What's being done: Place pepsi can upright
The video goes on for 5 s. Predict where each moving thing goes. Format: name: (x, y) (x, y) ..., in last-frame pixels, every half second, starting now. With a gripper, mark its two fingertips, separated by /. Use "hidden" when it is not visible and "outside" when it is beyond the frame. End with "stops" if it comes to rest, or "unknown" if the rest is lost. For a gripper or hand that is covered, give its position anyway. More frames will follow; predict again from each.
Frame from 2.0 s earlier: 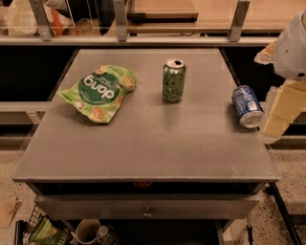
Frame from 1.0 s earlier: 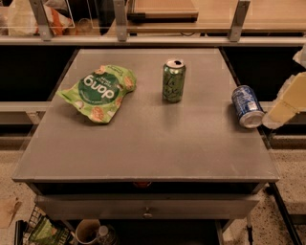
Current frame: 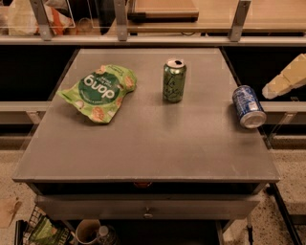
robot gripper: (265, 93)/(304, 74) (255, 87)/(304, 76) (244, 80)/(303, 78) (233, 80)/(290, 78) (230, 81)/(286, 80) (226, 83)/(284, 83) (219, 89)/(279, 89) (219, 94)/(282, 94) (218, 99)/(282, 99) (219, 101)/(280, 102) (226, 104)/(278, 104)

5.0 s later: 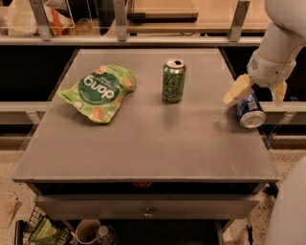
blue pepsi can: (249, 107) (250, 105) (251, 99) (266, 89) (281, 78) (293, 75) (298, 85) (290, 75) (286, 77) (273, 87) (259, 98)
robot gripper: (226, 104)/(278, 104) (233, 108)/(264, 105) (235, 104)/(261, 97) (248, 97)/(271, 86) (262, 89)/(281, 76) (273, 88)/(290, 72) (278, 97)/(295, 82) (269, 87)/(287, 73) (265, 89)/(283, 74) (254, 98)/(271, 82) (243, 107)/(258, 89)

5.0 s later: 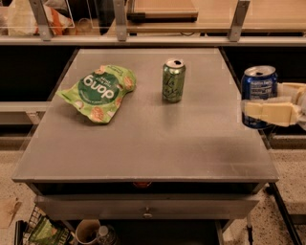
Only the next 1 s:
blue pepsi can: (259, 98) (252, 104) (248, 108)
robot gripper: (243, 107)/(258, 89) (237, 114)/(252, 96) (233, 118)/(248, 100)

